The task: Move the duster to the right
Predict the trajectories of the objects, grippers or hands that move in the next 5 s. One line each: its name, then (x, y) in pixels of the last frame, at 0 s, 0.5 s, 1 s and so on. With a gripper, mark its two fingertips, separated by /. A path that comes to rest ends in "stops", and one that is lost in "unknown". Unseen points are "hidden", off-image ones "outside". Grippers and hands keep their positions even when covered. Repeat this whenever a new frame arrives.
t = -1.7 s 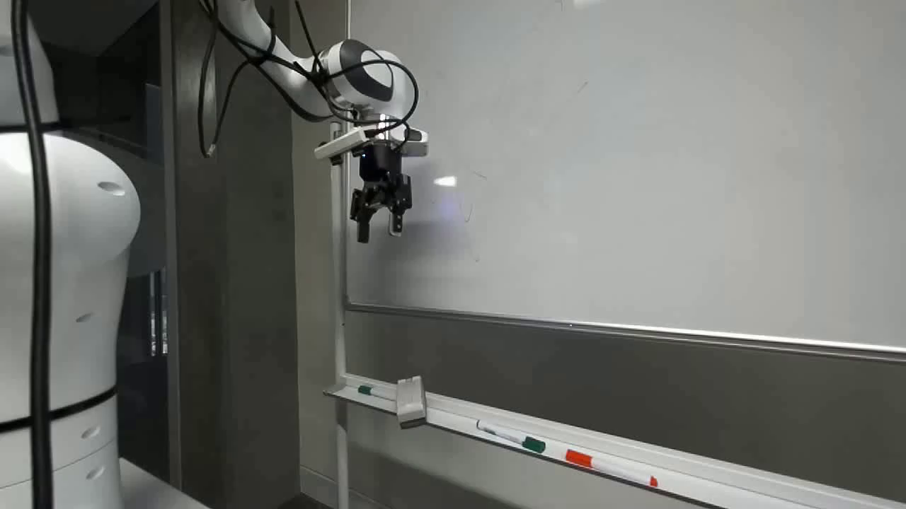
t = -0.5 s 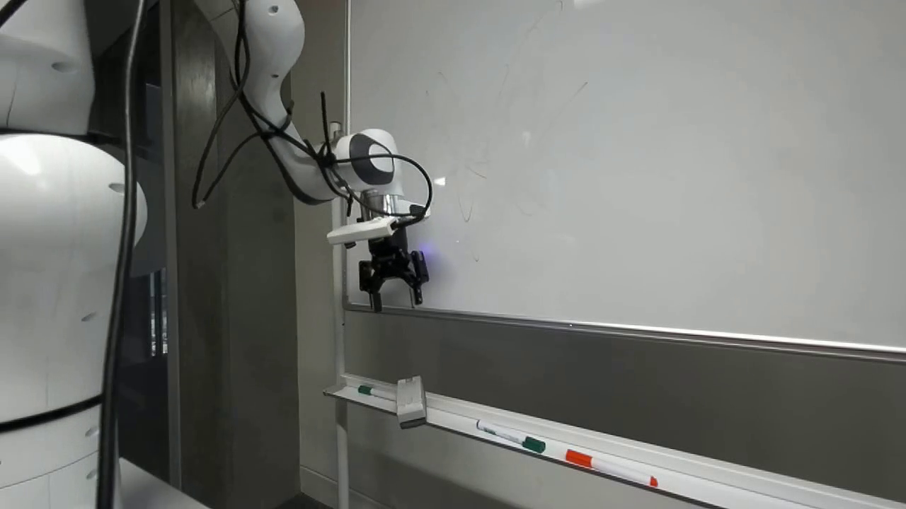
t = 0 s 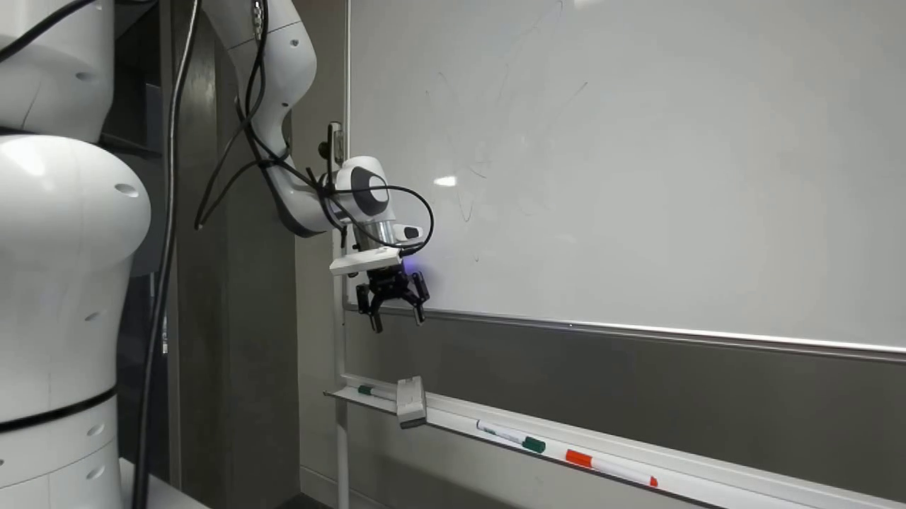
gripper: (420, 325)/(382, 332) (420, 326)/(381, 333) (420, 326)/(381, 333) (420, 326)/(381, 333) (420, 344)/(382, 351) (425, 367)/(387, 374) (425, 385)/(386, 393) (431, 390)/(393, 403) (431, 388)/(394, 403) (426, 398)/(391, 412) (422, 403)/(397, 413)

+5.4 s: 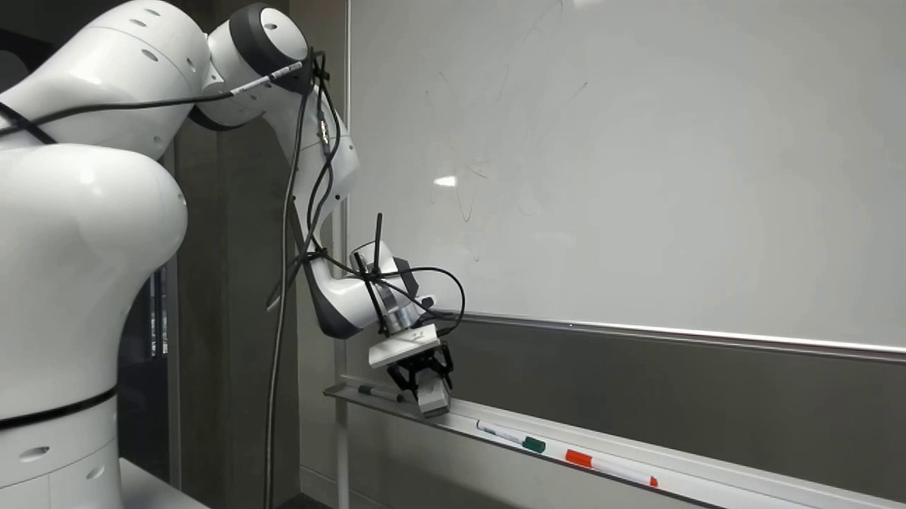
gray whiteboard duster: (432, 392) (472, 386) (501, 407) (518, 414) (532, 415) (546, 417) (549, 421) (548, 427) stops
gripper: (447, 391)/(423, 401) (486, 386)/(462, 395) (508, 415)/(483, 417) (543, 429)/(516, 427) (549, 423)/(522, 421) (561, 419)/(534, 419) (557, 435)/(530, 435) (560, 435)/(523, 435) (559, 419)/(518, 422) (518, 366)/(479, 379) (457, 351)/(413, 361)

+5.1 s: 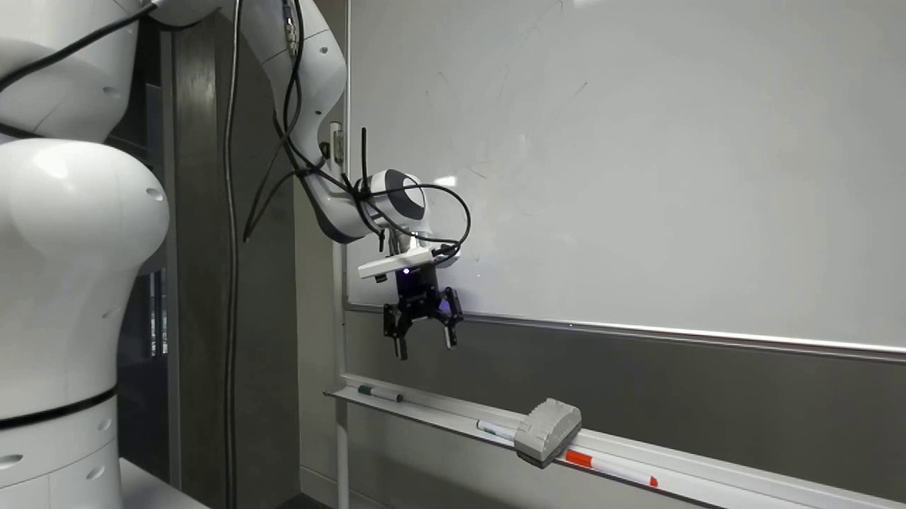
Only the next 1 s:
gripper: (451, 351)/(406, 360) (434, 348)/(388, 355) (433, 319)/(390, 328)

